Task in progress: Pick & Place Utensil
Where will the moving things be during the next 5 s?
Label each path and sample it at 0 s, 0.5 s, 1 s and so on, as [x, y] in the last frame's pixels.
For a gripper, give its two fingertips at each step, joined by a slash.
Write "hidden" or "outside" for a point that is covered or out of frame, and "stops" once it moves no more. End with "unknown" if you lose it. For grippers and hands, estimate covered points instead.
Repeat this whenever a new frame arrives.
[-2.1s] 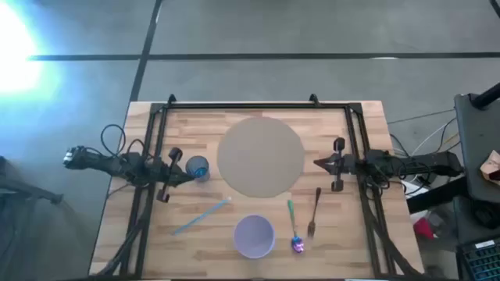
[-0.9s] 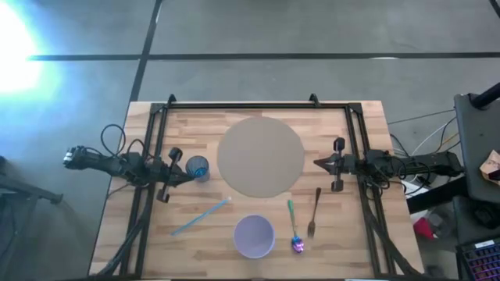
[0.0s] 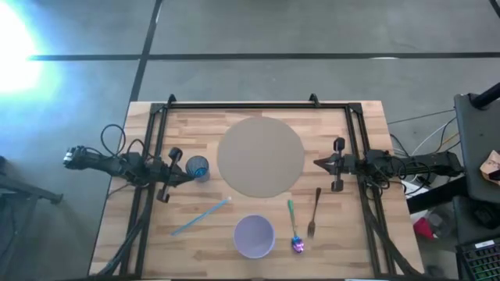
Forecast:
robot's left gripper: [196, 181]/[196, 181] [196, 181]/[196, 181] [196, 181]/[196, 181] [196, 181]/[196, 181] [196, 181]/[196, 181] [196, 181]/[196, 181] [196, 181]/[196, 181] [196, 180]/[196, 180] [197, 177]/[196, 179] [192, 156]/[191, 166] [184, 134]/[187, 141]

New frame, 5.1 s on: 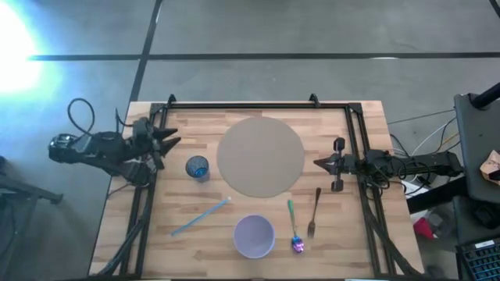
blue translucent cup: [198, 169] [198, 169] [198, 169] [198, 169] [198, 169] [198, 169] [198, 169] [204, 158] [210, 144] [214, 128] [216, 112]
robot's left gripper: [183, 133]/[187, 141] [176, 135]/[182, 142] [181, 147]/[187, 153] [183, 144]/[188, 150] [186, 151]/[188, 159] [189, 156]/[192, 163] [190, 158]/[193, 165] [191, 161]/[191, 163] [199, 148]/[199, 148] [208, 98]/[208, 98] [210, 83]/[211, 83]

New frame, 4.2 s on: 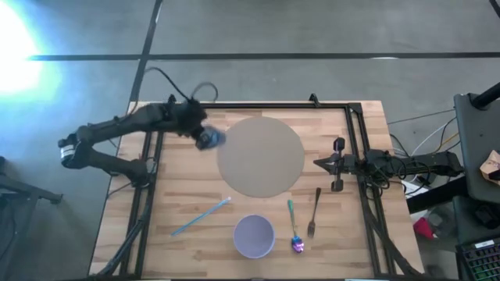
blue translucent cup: [212, 138] [214, 122] [216, 105] [215, 105] [214, 111] [214, 115] stops
robot's left gripper: [204, 126]/[204, 126] [210, 88]/[210, 89] [211, 88]/[211, 88] [206, 99]/[206, 99] [206, 106]/[206, 106] [205, 106]/[205, 107] [205, 109]/[205, 109] [204, 109]/[205, 109] [204, 110]/[204, 110] [203, 109]/[206, 110] [203, 100]/[208, 102]

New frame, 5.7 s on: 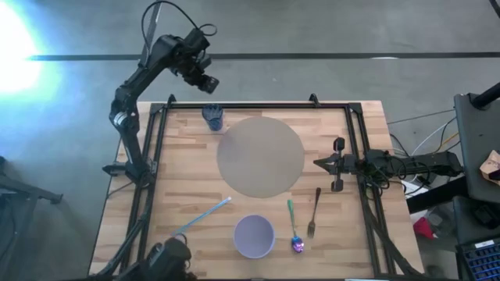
robot's left gripper: [202, 87]/[207, 90] [210, 95]/[215, 101] [217, 115]/[220, 122] [221, 132]/[223, 138] [225, 153]/[226, 161] [225, 164]/[225, 172] stops
robot's right gripper: [313, 162]/[313, 162] [313, 162]/[313, 162] [313, 162]/[313, 162] [314, 161]/[314, 161] [319, 156]/[319, 156] [325, 166]/[325, 166] [323, 171]/[323, 171] [317, 186]/[317, 186] [319, 205]/[319, 205] [321, 204]/[321, 204] [322, 219]/[324, 218]

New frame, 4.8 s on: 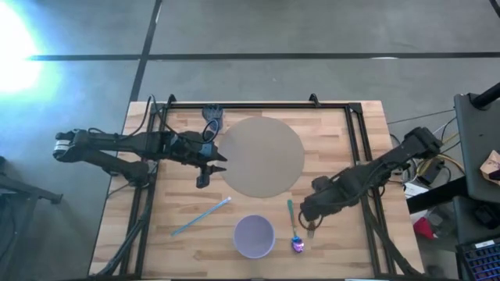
dark metal fork: [314, 214] [314, 214] [314, 214] [314, 214] [314, 214] [314, 214] [314, 212] [314, 212] [313, 209] [306, 200] [297, 186]
robot's right gripper: [322, 214]/[323, 214] [317, 216]/[323, 214] [311, 214]/[319, 211] [311, 219]/[317, 218] [311, 217]/[317, 216] [313, 216]/[316, 215] [316, 215]/[316, 215] [317, 214]/[317, 214] [316, 213]/[316, 213] [307, 203]/[307, 203] [297, 187]/[297, 187]

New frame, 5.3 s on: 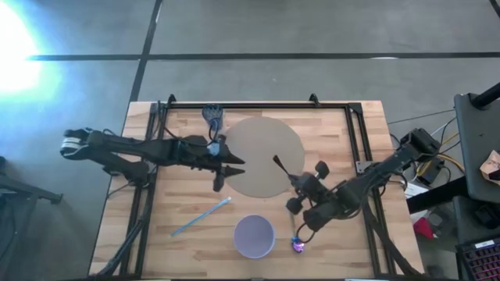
dark metal fork: [291, 176] [284, 173] [275, 174] [270, 171] [268, 170] [268, 169] [268, 169] [261, 165] [253, 165] [250, 179] [248, 194]
robot's left gripper: [245, 163]/[245, 171] [255, 169]/[255, 178] [261, 164]/[261, 173] [261, 161]/[261, 169] [260, 153]/[262, 161] [261, 156]/[261, 158] [261, 158]/[261, 158] [260, 158]/[260, 158] [253, 157]/[253, 157] [252, 172]/[252, 172] [248, 185]/[248, 185]
robot's right gripper: [289, 175]/[289, 175] [280, 168]/[280, 168] [272, 169]/[272, 169] [266, 166]/[267, 166] [265, 166]/[265, 166] [265, 166]/[265, 165] [265, 166]/[265, 165] [264, 166]/[269, 162] [271, 166]/[277, 158] [290, 152]/[296, 146] [297, 151]/[303, 144]

